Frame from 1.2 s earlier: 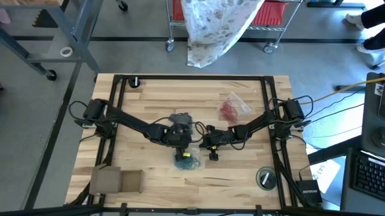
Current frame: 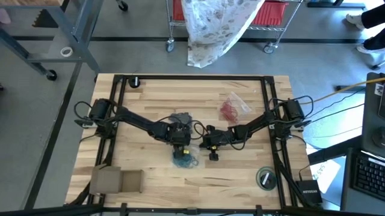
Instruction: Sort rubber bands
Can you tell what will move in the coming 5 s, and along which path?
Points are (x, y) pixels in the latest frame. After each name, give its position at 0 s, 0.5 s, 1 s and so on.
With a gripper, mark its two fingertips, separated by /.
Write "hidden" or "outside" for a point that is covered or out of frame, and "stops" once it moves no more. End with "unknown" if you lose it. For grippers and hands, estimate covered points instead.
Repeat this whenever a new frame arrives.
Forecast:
clear bag of teal rubber bands: (186, 157) (184, 155) (183, 155) (187, 157) (190, 159) (190, 159) (190, 158) (193, 152) (202, 131) (208, 121) (209, 122)
robot's left gripper: (181, 142)/(181, 142) (175, 139)/(175, 139) (172, 140)/(172, 140) (174, 141)/(174, 141) (190, 140)/(190, 140) (179, 141)/(179, 141) (173, 151)/(173, 151) (173, 151)/(173, 151) (173, 152)/(173, 152) (179, 152)/(179, 152) (189, 131)/(189, 131)
robot's right gripper: (202, 148)/(202, 147) (204, 150)/(204, 149) (205, 152)/(205, 152) (213, 153)/(213, 152) (209, 151)/(209, 150) (198, 156)/(198, 155) (191, 158)/(191, 158) (200, 150)/(200, 150) (213, 127)/(213, 126) (213, 124)/(213, 123) (216, 123)/(216, 122)

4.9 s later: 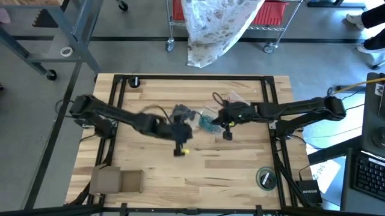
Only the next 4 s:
robot's left gripper: (192, 139)/(192, 139) (173, 113)/(173, 113) (163, 113)/(163, 113) (155, 114)/(155, 114) (153, 114)/(153, 114) (149, 112)/(149, 112) stops
robot's right gripper: (211, 124)/(211, 123) (227, 115)/(227, 115) (233, 118)/(233, 117) (240, 116)/(240, 116) (237, 118)/(237, 117) stops

